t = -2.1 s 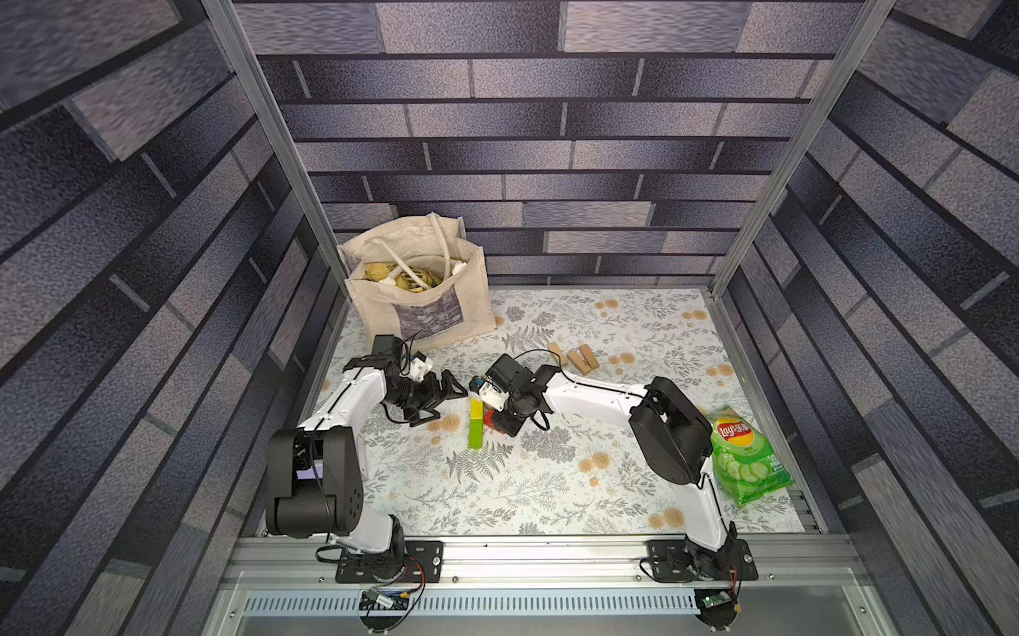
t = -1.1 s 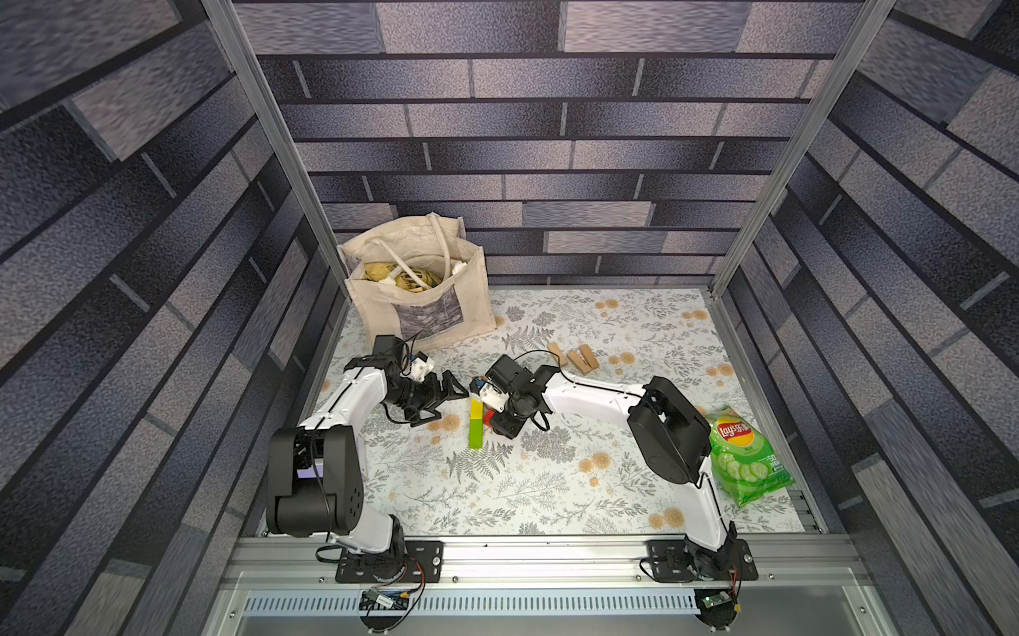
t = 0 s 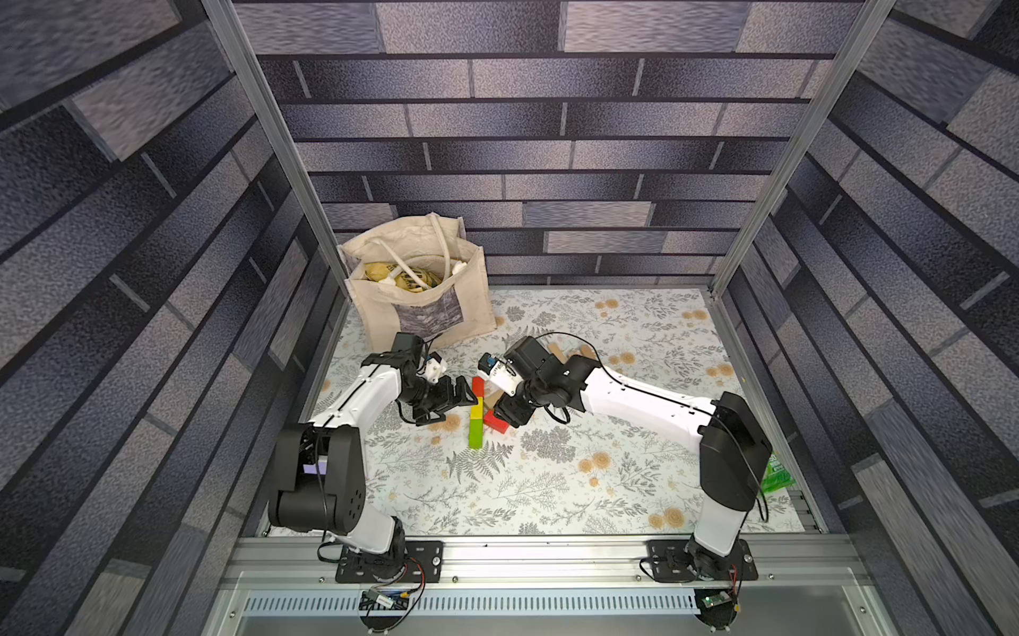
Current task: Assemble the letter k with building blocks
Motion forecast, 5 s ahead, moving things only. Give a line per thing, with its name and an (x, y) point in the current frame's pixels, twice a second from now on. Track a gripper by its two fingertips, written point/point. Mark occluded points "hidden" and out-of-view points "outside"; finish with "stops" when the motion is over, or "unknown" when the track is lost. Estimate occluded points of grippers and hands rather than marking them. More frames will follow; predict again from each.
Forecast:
robot's left gripper: (446, 418)/(477, 403) (475, 394)/(509, 394) (487, 389)/(517, 393) (480, 383)/(505, 381) (481, 378)/(506, 376) (481, 378)/(506, 376) (481, 378)/(506, 377) (481, 379)/(506, 377) (483, 379)/(508, 378) (465, 377)/(495, 370) (453, 374)/(486, 368)
robot's right gripper: (494, 416)/(508, 395) (540, 425)/(569, 398) (556, 412)/(578, 385) (565, 394)/(581, 375) (565, 397)/(577, 382) (568, 398)/(579, 385) (570, 398)/(577, 389) (562, 388)/(569, 383) (555, 376)/(563, 375) (537, 383)/(546, 384) (536, 383)/(545, 384)

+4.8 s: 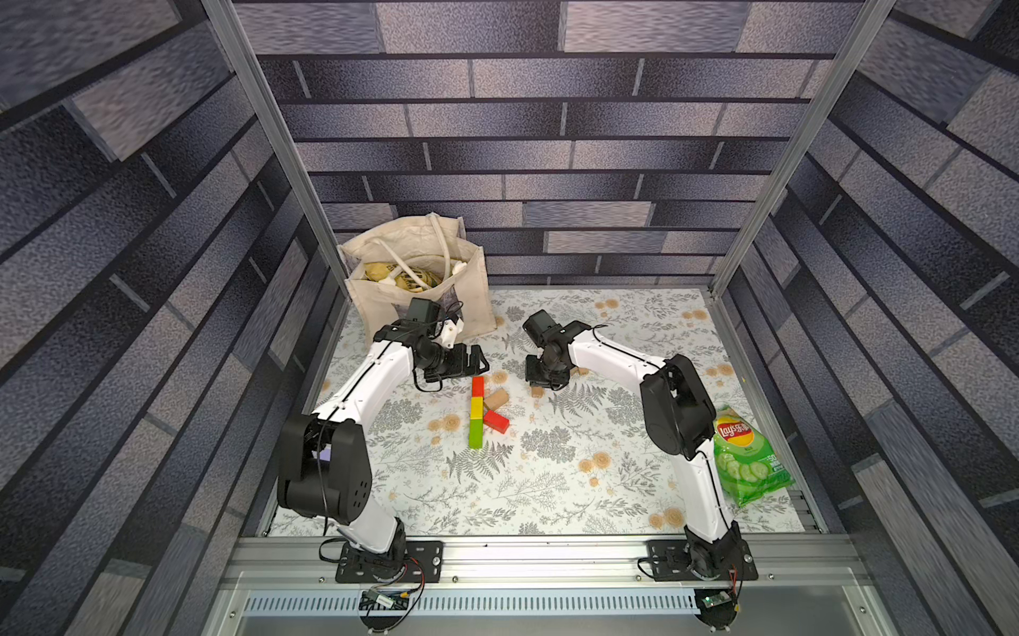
robot's left gripper: (454, 373)/(487, 368) (453, 374)/(486, 368) (473, 380)/(504, 374) (475, 380)/(506, 375) (475, 380)/(506, 375) (474, 380)/(505, 375) (474, 380)/(505, 374) (478, 377)/(507, 372) stops
robot's right gripper: (532, 383)/(542, 384) (537, 385)/(546, 386) (538, 386)/(547, 387) (538, 388)/(550, 389) (537, 387)/(550, 388) (532, 385)/(554, 386) (530, 372)/(557, 373) (542, 369)/(567, 358) (555, 370)/(576, 359) stops

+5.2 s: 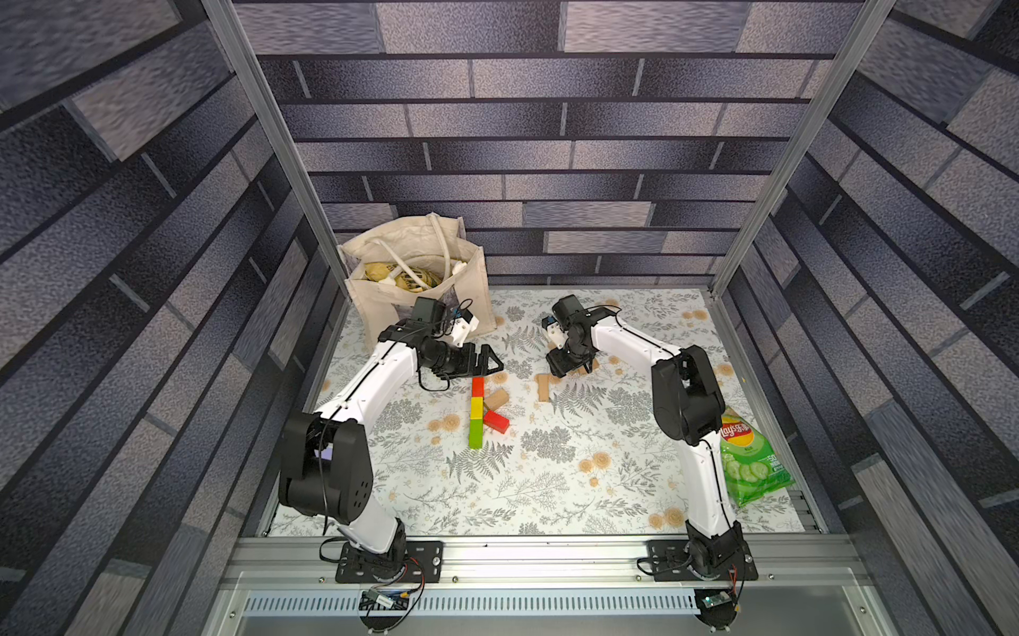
plain wooden block: hidden hidden hidden hidden hidden hidden hidden (562, 401) (557, 409) (552, 417) (548, 417)
robot's left gripper: (473, 371)/(502, 367) (472, 370)/(502, 367) (472, 370)/(502, 367) (473, 370)/(502, 367) (473, 370)/(502, 367) (472, 371)/(502, 368) (470, 377)/(500, 373) (469, 398)/(499, 393) stops
robot's right gripper: (554, 371)/(573, 361) (555, 372)/(572, 362) (557, 370)/(575, 361) (560, 369)/(572, 362) (562, 368)/(570, 364) (563, 370)/(571, 367) (563, 376)/(573, 375) (557, 410)/(568, 410) (547, 418)/(557, 418) stops

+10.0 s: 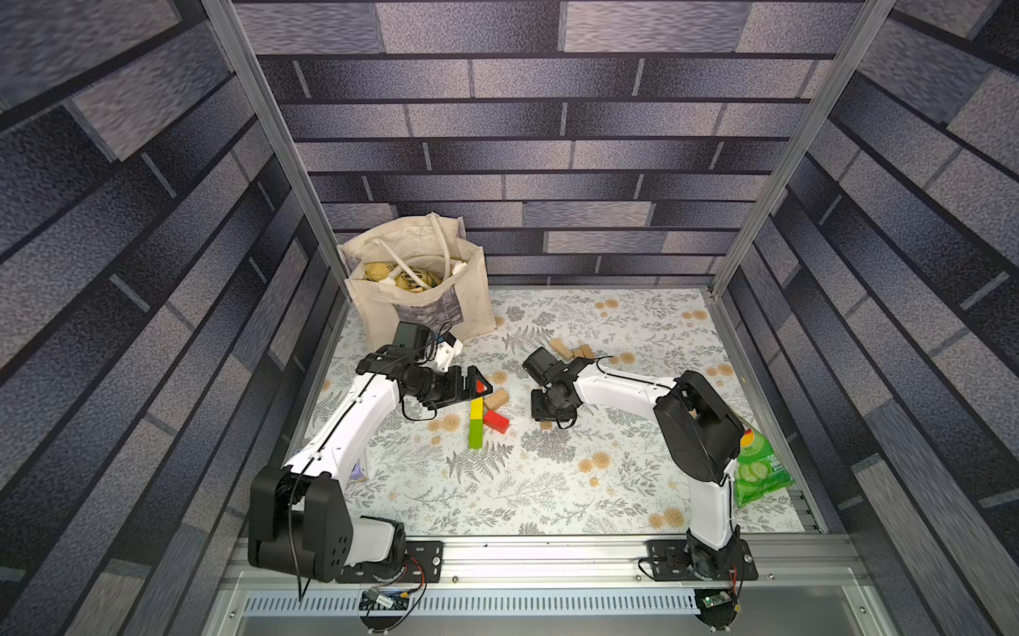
robot's left gripper: (461, 399)/(491, 390) (462, 399)/(492, 390) (462, 399)/(492, 390) (462, 399)/(492, 391) (463, 399)/(493, 391) (463, 400)/(493, 391) (463, 400)/(493, 392) (467, 389)/(497, 382) (480, 361)/(506, 359) stops
robot's right gripper: (537, 416)/(551, 416) (537, 414)/(553, 415) (538, 414)/(553, 414) (537, 413)/(553, 413) (538, 413)/(553, 413) (538, 413)/(552, 413) (530, 408)/(552, 407) (531, 358)/(566, 355) (548, 344)/(571, 336) (551, 349)/(568, 341) (554, 355)/(572, 347)

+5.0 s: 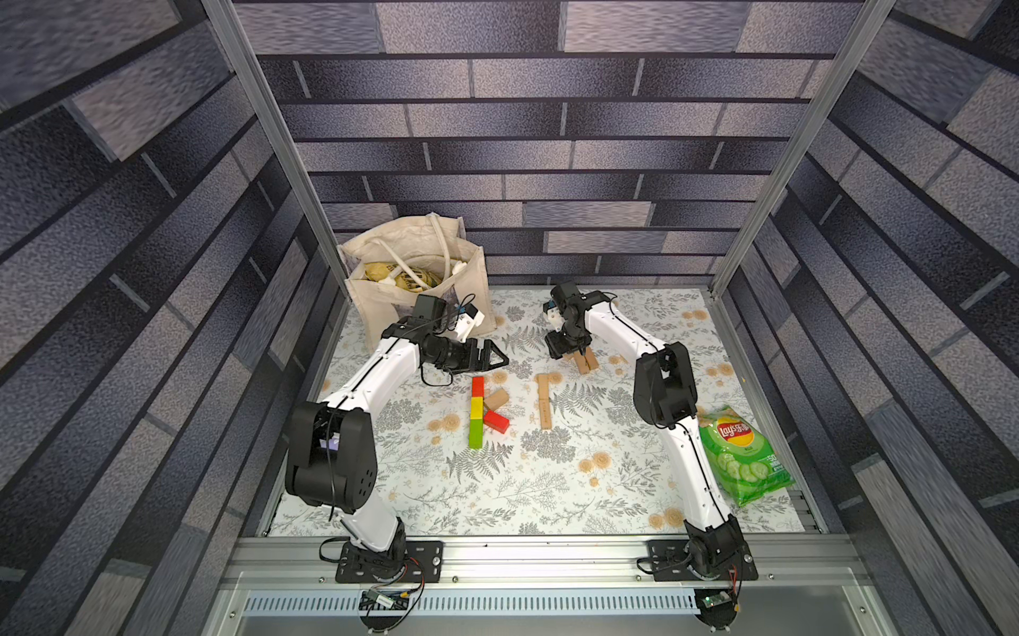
robot's left gripper: (483, 365)/(508, 362) (485, 366)/(510, 363) (487, 367)/(513, 365) (473, 365)/(502, 362) (463, 356)/(493, 352) (459, 392)/(488, 388) (463, 406)/(492, 402) (459, 412)/(489, 404) stops
robot's right gripper: (553, 355)/(571, 347) (557, 355)/(571, 349) (560, 354)/(568, 351) (559, 355)/(568, 354) (567, 356)/(576, 355) (568, 389)/(578, 388) (574, 428)/(585, 428) (558, 450)/(569, 449) (547, 458)/(557, 458) stops

